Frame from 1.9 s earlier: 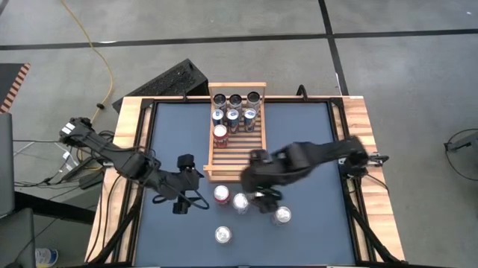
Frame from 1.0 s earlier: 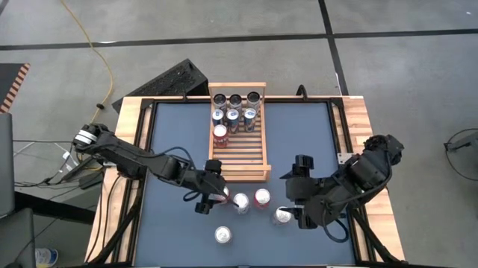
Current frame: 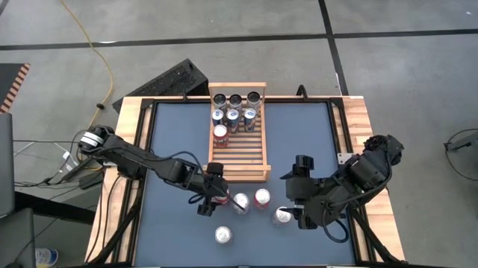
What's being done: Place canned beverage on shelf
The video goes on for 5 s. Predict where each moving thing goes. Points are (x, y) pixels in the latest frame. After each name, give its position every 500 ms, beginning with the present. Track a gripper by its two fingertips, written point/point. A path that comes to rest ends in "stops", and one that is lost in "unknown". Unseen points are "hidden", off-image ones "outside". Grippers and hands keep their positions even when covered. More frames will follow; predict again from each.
red soda can: (222, 196) (222, 196) (222, 197) (222, 198) (224, 187) (229, 148) (235, 125) (238, 126) (238, 130) (239, 134) (238, 136)
robot's left gripper: (226, 185)/(223, 203) (224, 188)/(221, 204) (225, 192)/(223, 204) (226, 194)/(223, 207) (225, 178)/(222, 193) (229, 137)/(227, 152) (236, 114)/(234, 127) (240, 116)/(238, 127) (241, 121)/(239, 132) (241, 125)/(240, 136) (241, 127)/(240, 137)
robot's right gripper: (282, 207)/(282, 180) (282, 207)/(282, 180) (284, 211)/(284, 183) (287, 215)/(287, 187) (289, 218)/(288, 190) (293, 223)/(291, 194) (292, 222)/(290, 194) (288, 217)/(289, 191) (285, 214)/(289, 189) stops

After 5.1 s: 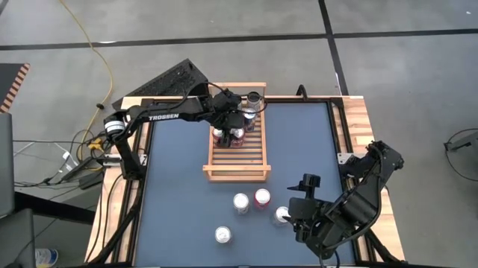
robot's left gripper: (241, 127)/(239, 137) (241, 124)/(240, 135) (241, 125)/(240, 136) (239, 125)/(239, 137) (239, 121)/(238, 135) (238, 127)/(234, 142) (218, 170)/(208, 190) (203, 195)/(196, 216) (205, 197)/(199, 218) stops
robot's right gripper: (285, 213)/(289, 188) (285, 213)/(289, 188) (285, 214)/(289, 189) (285, 213)/(289, 188) (285, 214)/(289, 189) (284, 212)/(288, 187) (275, 210)/(280, 186) (263, 206)/(268, 185) (259, 207)/(264, 187) (259, 205)/(264, 188) (262, 205)/(264, 194)

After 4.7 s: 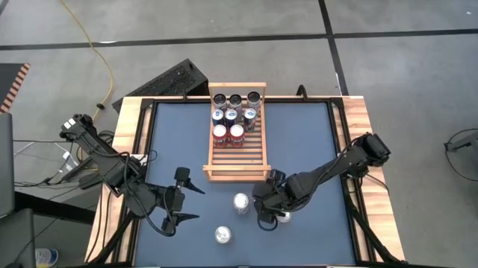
robot's left gripper: (206, 195)/(200, 216) (206, 195)/(200, 216) (206, 194)/(200, 216) (211, 195)/(206, 215) (213, 196)/(208, 217) (213, 197)/(208, 217) (213, 198)/(208, 218) (213, 198)/(208, 218) (222, 201)/(214, 221) (245, 208)/(235, 226) (261, 217)/(250, 234)
robot's right gripper: (260, 203)/(264, 190) (263, 207)/(264, 195) (269, 212)/(264, 201) (265, 224)/(257, 215) (265, 231)/(256, 222) (263, 229)/(254, 216) (262, 230)/(253, 216) (262, 232)/(253, 215) (261, 237)/(252, 215) (293, 244)/(290, 218) (298, 246)/(298, 220)

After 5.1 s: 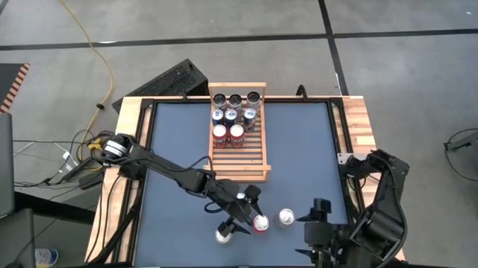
red soda can: (260, 224) (260, 224) (260, 224) (261, 225) (261, 226) (262, 217) (256, 182) (253, 155) (254, 145) (255, 136) (253, 135)
robot's left gripper: (263, 217)/(252, 234) (268, 216)/(257, 232) (268, 216)/(258, 232) (268, 220)/(258, 235) (270, 221)/(262, 235) (273, 208)/(270, 224) (257, 170)/(263, 188) (251, 128)/(263, 140) (257, 126)/(269, 134) (253, 124)/(266, 130) (251, 126)/(263, 131)

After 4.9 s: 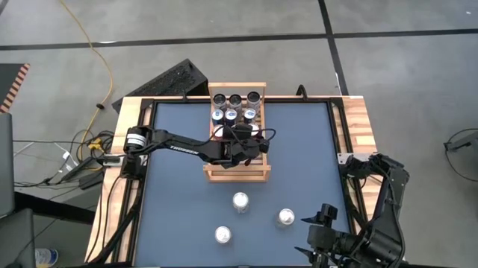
robot's left gripper: (250, 124)/(263, 129) (251, 127)/(264, 132) (251, 127)/(263, 133) (252, 127)/(266, 135) (256, 128)/(269, 138) (254, 126)/(268, 136) (256, 125)/(269, 138) (202, 121)/(214, 140) (182, 132)/(192, 152) stops
robot's right gripper: (298, 244)/(302, 220) (297, 243)/(301, 219) (297, 243)/(301, 219) (297, 243)/(301, 219) (296, 245)/(301, 221) (295, 246)/(300, 222) (280, 219)/(289, 197) (264, 153)/(277, 136) (258, 146)/(269, 131) (261, 146)/(271, 133) (259, 137)/(270, 126)

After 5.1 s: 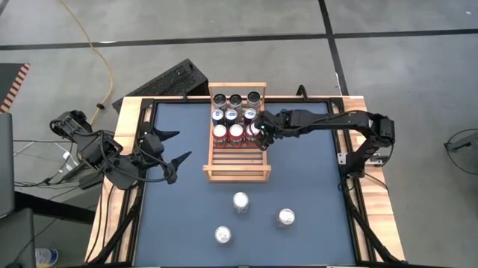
robot's right gripper: (259, 136)/(270, 125) (263, 137)/(274, 125) (251, 143)/(256, 126) (253, 137)/(259, 123) (253, 137)/(259, 123) (252, 136)/(260, 121) (248, 137)/(256, 122) (250, 138)/(257, 124) (253, 138)/(258, 127) (255, 142)/(258, 130) (256, 142)/(258, 130)

